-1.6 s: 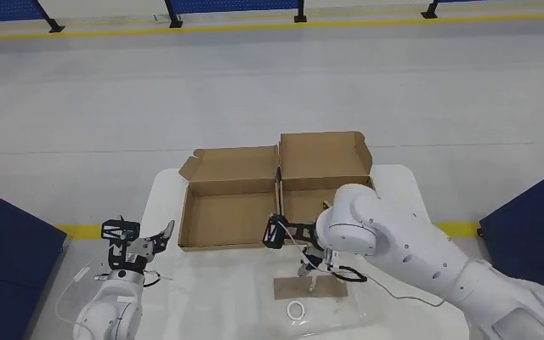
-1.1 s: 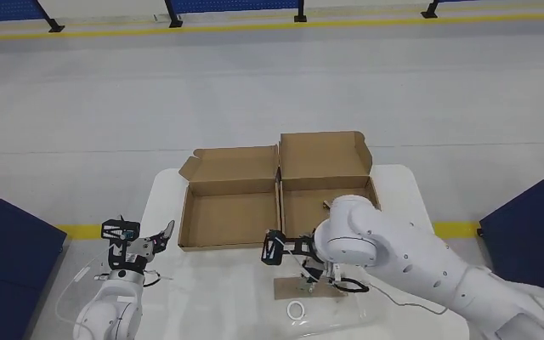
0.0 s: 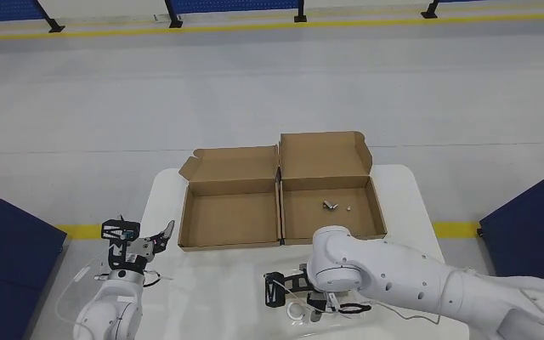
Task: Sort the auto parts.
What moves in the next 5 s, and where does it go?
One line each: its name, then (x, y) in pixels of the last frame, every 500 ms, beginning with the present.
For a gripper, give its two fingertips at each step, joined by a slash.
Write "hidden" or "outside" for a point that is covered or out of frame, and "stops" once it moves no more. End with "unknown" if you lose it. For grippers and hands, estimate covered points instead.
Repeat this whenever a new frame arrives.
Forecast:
small metal nut: hidden hidden hidden hidden hidden hidden hidden (311, 287) (308, 285) (311, 276) (329, 263)
robot's right gripper: (315, 324)/(310, 265) (317, 326)/(312, 272) (312, 302)/(312, 278) (310, 298)/(310, 284) (309, 289)/(309, 288) (308, 290)/(308, 289) (309, 278)/(309, 277) (309, 285)/(309, 285) (309, 284)/(309, 283) (315, 268)/(315, 268) (336, 257)/(335, 257)

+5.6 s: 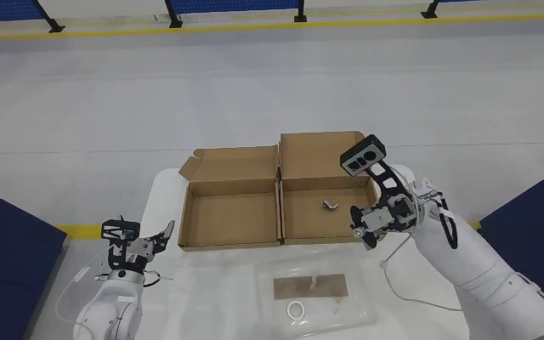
small metal nut: (359, 232) (371, 207) (388, 185) (364, 203) (413, 183) (428, 175) (415, 180) (399, 189) (416, 187) (401, 205) (385, 223)
robot's right gripper: (362, 227)/(361, 228) (369, 208)/(367, 209) (391, 183)/(389, 184) (368, 198)/(366, 199) (413, 180)/(411, 181) (426, 173)/(424, 175) (419, 174)/(417, 175) (403, 187)/(401, 188) (421, 177)/(418, 178) (422, 179)/(419, 181) (392, 212)/(390, 213)

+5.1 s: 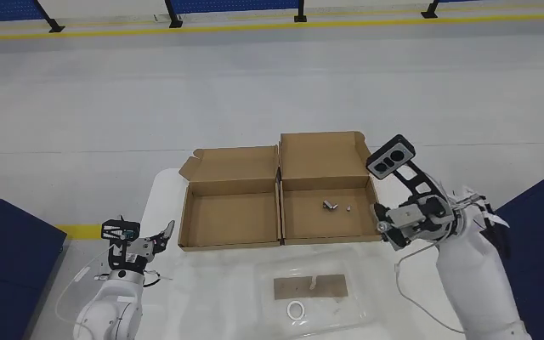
small metal nut: (382, 227) (347, 230) (335, 220) (328, 207) (322, 197) (321, 198) hidden hidden hidden hidden hidden
robot's right gripper: (387, 222)/(385, 223) (363, 229)/(362, 230) (329, 226)/(329, 227) (323, 204)/(324, 205) (321, 196)/(322, 196) (321, 197)/(322, 198) (314, 200)/(314, 200) (312, 209)/(313, 209) (315, 207)/(316, 207) (315, 210)/(316, 210) (307, 206)/(319, 211)

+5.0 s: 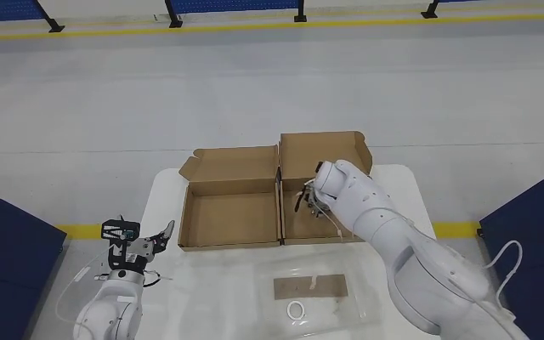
robot's left gripper: (122, 217)/(177, 223) (122, 217)/(177, 223) (122, 217)/(177, 223) (122, 217)/(177, 223) (122, 217)/(177, 223) (122, 217)/(177, 223) (122, 217)/(177, 223) (155, 214)/(205, 232) (183, 211)/(229, 239) (217, 218)/(257, 258) (269, 257)/(294, 315)
robot's right gripper: (307, 206)/(319, 211) (283, 176)/(319, 195) (276, 172)/(311, 193) (270, 171)/(293, 193) (314, 208)/(317, 230) (340, 227)/(334, 245) stops

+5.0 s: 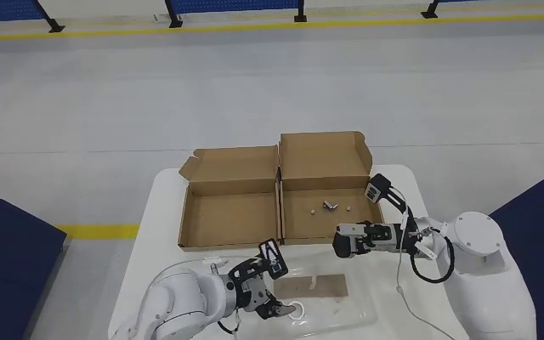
robot's left gripper: (269, 257)/(294, 315) (269, 256)/(295, 314) (269, 256)/(295, 314) (279, 268)/(304, 325) (285, 277)/(306, 335) (287, 272)/(308, 325) (280, 267)/(297, 321) (284, 267)/(302, 320) (282, 271)/(298, 324) (284, 277)/(299, 330) (288, 278)/(300, 329)

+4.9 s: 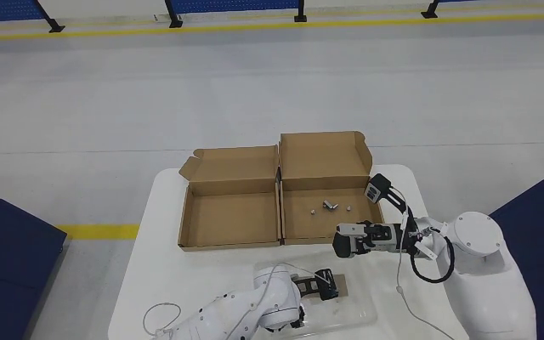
white ring: (296, 310) hidden hidden hidden hidden hidden hidden (300, 303) (285, 288) (287, 280) (275, 263)
robot's left gripper: (287, 277)/(300, 331) (292, 294)/(296, 316) (293, 297)/(296, 313) (295, 300)/(297, 314) (294, 300)/(297, 315) (294, 307)/(294, 308) (296, 299)/(296, 301) (297, 294)/(298, 296) (285, 281)/(285, 282) (287, 274)/(288, 275) (277, 254)/(277, 256)

